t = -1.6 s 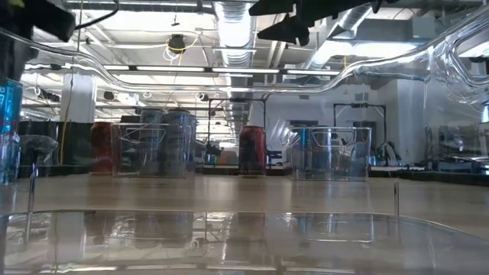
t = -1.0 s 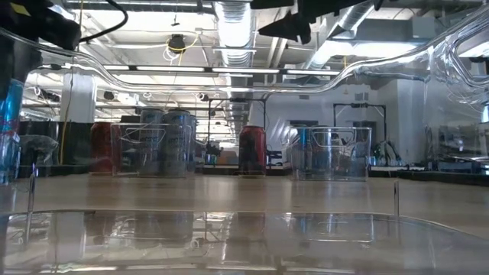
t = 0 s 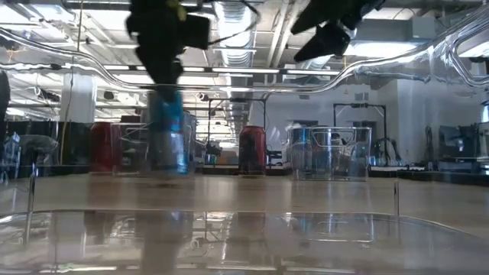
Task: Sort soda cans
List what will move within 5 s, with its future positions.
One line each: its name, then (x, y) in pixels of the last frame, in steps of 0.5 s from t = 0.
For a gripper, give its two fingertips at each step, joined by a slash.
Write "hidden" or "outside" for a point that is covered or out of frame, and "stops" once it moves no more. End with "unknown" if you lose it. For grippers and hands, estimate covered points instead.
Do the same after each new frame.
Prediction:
blue and silver slim can: (167, 133) (212, 149) (258, 164) (278, 170) (279, 170) (278, 170) (270, 155) (252, 109) (249, 102) (253, 85) (262, 54)
robot's left gripper: (175, 108)/(171, 101) (213, 105)/(207, 97) (210, 96)/(201, 82) (210, 99)/(197, 87) (228, 125)/(212, 118) (235, 134)/(221, 128) (236, 133)/(223, 125) (243, 125)/(230, 116) (243, 123)/(236, 116) (250, 98)/(242, 87) (261, 64)/(253, 50)
robot's right gripper: (293, 32)/(296, 60) (299, 47)/(302, 72) (287, 56)/(295, 78) (309, 127)/(310, 136) (315, 192)/(315, 188) (308, 187)/(307, 184) (302, 167)/(300, 166) (275, 113)/(273, 117) (275, 115)/(276, 119) (290, 55)/(291, 69) (300, 5)/(296, 40)

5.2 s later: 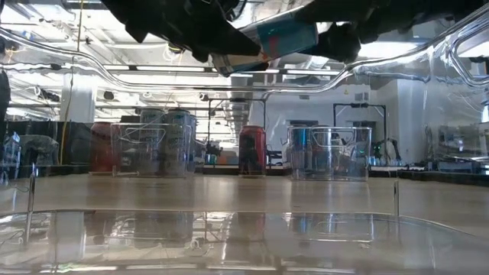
blue and silver slim can: (265, 42) (271, 47) (277, 51) (283, 56) (309, 102) (307, 124) (305, 143) (305, 146) stops
robot's left gripper: (263, 61)/(255, 47) (263, 62)/(256, 48) (254, 86)/(249, 72) (220, 98)/(217, 87) (213, 74)/(211, 63) (196, 103)/(195, 96) (197, 105)/(197, 99) (196, 106)/(195, 100) (197, 106)/(195, 100) (198, 104)/(197, 98) (191, 107)/(188, 102)
robot's right gripper: (298, 15)/(296, 47) (297, 23)/(295, 46) (292, 31)/(291, 47) (300, 33)/(302, 44) (316, 70)/(324, 76) (312, 119)/(320, 121) (299, 126)/(307, 128) (298, 131)/(307, 132) (297, 131)/(308, 133) (296, 103)/(309, 107) (322, 43)/(335, 50)

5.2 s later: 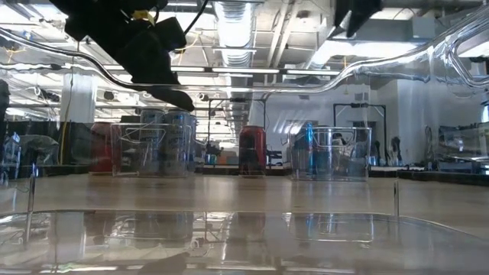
robot's left gripper: (191, 107)/(188, 101) (197, 97)/(192, 88) (208, 77)/(196, 68) (219, 47)/(202, 40) (228, 24)/(210, 19) (229, 20)/(212, 16) (229, 21)/(211, 17) (229, 21)/(212, 17) (229, 22)/(213, 18) (228, 29)/(214, 26) (227, 32)/(213, 29)
robot's right gripper: (334, 30)/(347, 40) (407, 17)/(413, 37) outside outside outside outside outside outside outside outside outside

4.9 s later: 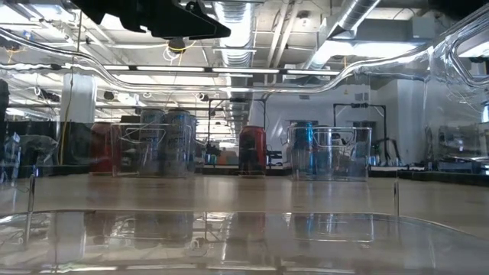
blue and silver slim can: hidden hidden (384, 139) (381, 142) (373, 143) (371, 143) (363, 128) (353, 108) (343, 89) (333, 120) (325, 148)
robot's left gripper: (227, 32)/(212, 29) (227, 33)/(212, 30) (227, 42)/(214, 42) (223, 53)/(211, 51) (221, 58)/(209, 56) (220, 59)/(207, 57) (220, 58)/(208, 57) (221, 58)/(208, 57) (221, 57)/(209, 56) (220, 60)/(209, 60) (219, 68)/(209, 68)
robot's right gripper: outside (435, 90)/(451, 90) (391, 104)/(406, 105) (380, 103)/(401, 107) (351, 106)/(373, 111) (361, 116)/(383, 119) (360, 116)/(375, 120) (351, 66)/(365, 72) (332, 57)/(346, 61) (322, 105)/(334, 106) (317, 129)/(328, 128)

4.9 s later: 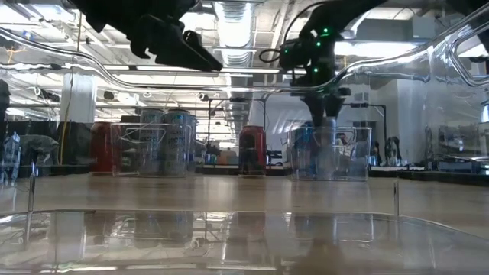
robot's left gripper: (219, 67)/(209, 67) (218, 69)/(208, 69) (218, 70)/(207, 69) (217, 70)/(207, 70) (217, 70)/(207, 70) (217, 70)/(207, 70) (216, 73)/(209, 75) (213, 88)/(212, 87) (239, 106)/(244, 102) (249, 121)/(259, 118) (248, 124)/(256, 121)
robot's right gripper: (318, 128)/(329, 127) (317, 129)/(329, 128) (315, 129)/(329, 128) (314, 129)/(328, 128) (315, 123)/(329, 123) (326, 107)/(339, 107) (351, 131)/(352, 131) (334, 72)/(336, 73) (314, 61)/(316, 63) (315, 65)/(317, 67) (317, 72)/(319, 73)

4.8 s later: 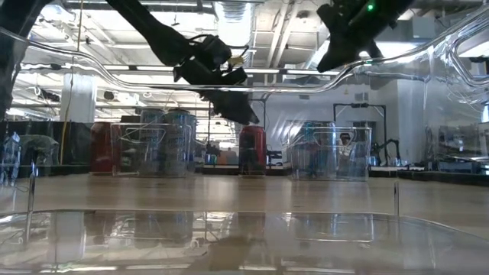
red Coca-Cola can: (252, 150) (252, 150) (252, 150) (248, 136) (236, 100) (179, 59) (122, 18) (102, 10) (87, 57) (66, 97) (59, 99)
robot's left gripper: (246, 124)/(255, 122) (249, 131)/(256, 128) (250, 138)/(256, 136) (248, 133)/(252, 131) (243, 86)/(240, 76) (228, 10)/outside outside outside outside (150, 16)/outside (135, 2)/outside
robot's right gripper: (316, 69)/(318, 70) (317, 72)/(319, 73) (317, 71)/(319, 72) (316, 71)/(318, 72) (313, 66)/(314, 67) (314, 61)/(316, 62) (310, 46)/(311, 48) (308, 45)/(310, 46) (307, 46)/(308, 48) (302, 48)/(303, 50) (301, 47)/(303, 48)

